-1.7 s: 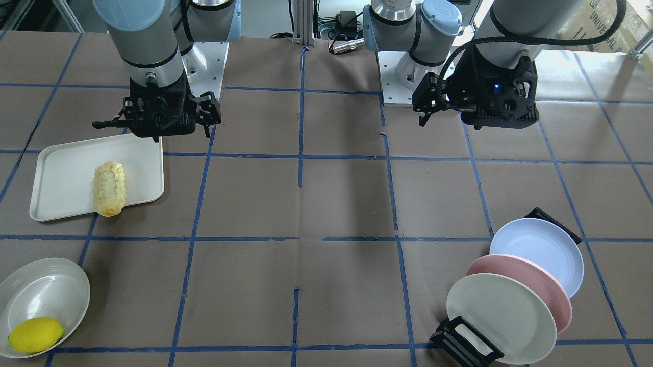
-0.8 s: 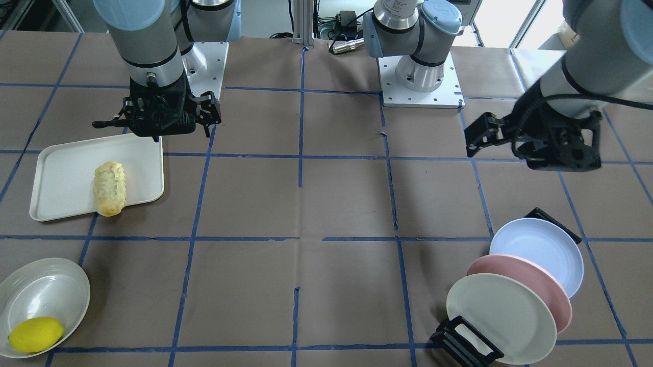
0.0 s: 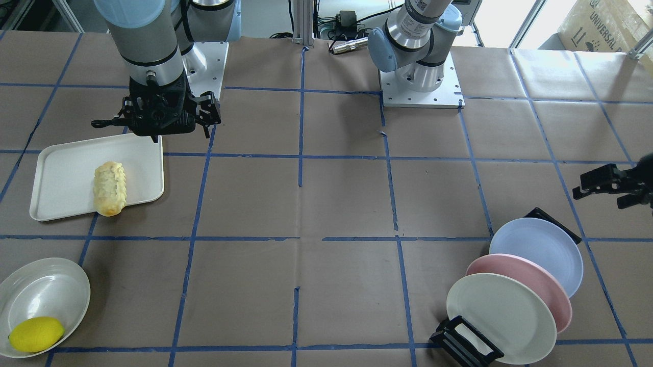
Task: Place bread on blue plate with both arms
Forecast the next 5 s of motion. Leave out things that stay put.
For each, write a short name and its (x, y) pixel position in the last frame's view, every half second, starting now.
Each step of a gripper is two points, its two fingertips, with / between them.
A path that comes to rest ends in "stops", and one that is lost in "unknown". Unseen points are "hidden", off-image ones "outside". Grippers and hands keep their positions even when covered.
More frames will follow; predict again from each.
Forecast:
blue plate: (537, 257) (535, 256) (533, 256) (531, 254) (529, 253) (533, 242) (543, 223) (491, 195) (431, 166) (375, 177) (322, 209)
robot's left gripper: (617, 203)/(576, 195) (633, 247)/(595, 235) (613, 271)/(580, 259) (591, 281)/(564, 271) (571, 273)/(555, 269) (570, 268)/(568, 268) (585, 240)/(583, 240) (562, 192)/(560, 191) (484, 163)/(481, 163) (401, 183)/(399, 183) (360, 217)/(358, 217)

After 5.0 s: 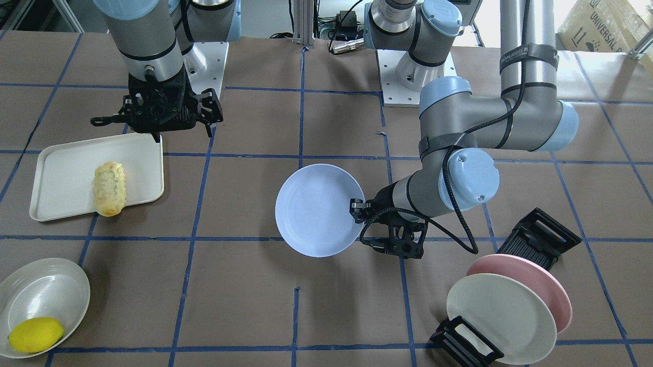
blue plate: (320, 210) (309, 226) (305, 231) (307, 229) stops
robot's left gripper: (360, 218)/(358, 218) (342, 236)/(339, 236) (369, 237)/(341, 231) (444, 193)/(402, 187) (477, 153)/(429, 147) (491, 139)/(441, 136) stops
robot's right gripper: (209, 137)/(161, 141) (209, 136)/(162, 141) (210, 136)/(163, 141) (210, 136)/(163, 142) (210, 136)/(163, 141) (210, 136)/(163, 141) (210, 137)/(163, 142) (208, 141)/(161, 147) (175, 160)/(131, 170) (126, 176)/(84, 188) (124, 185)/(87, 197)

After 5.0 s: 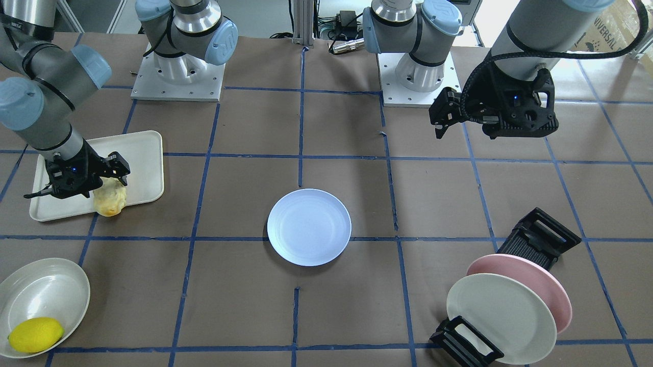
yellow bread loaf: (109, 189) (139, 184) (169, 179) (232, 199) (306, 226) (318, 233) stops
robot's right gripper: (125, 185)/(88, 196) (130, 184)/(118, 187) (164, 173)/(159, 175) (244, 202)/(239, 203) (315, 227)/(311, 229) (322, 231)/(301, 238) (311, 235)/(273, 247) (249, 211)/(207, 222) (185, 166)/(141, 172) (178, 145)/(133, 150) (179, 142)/(134, 147)

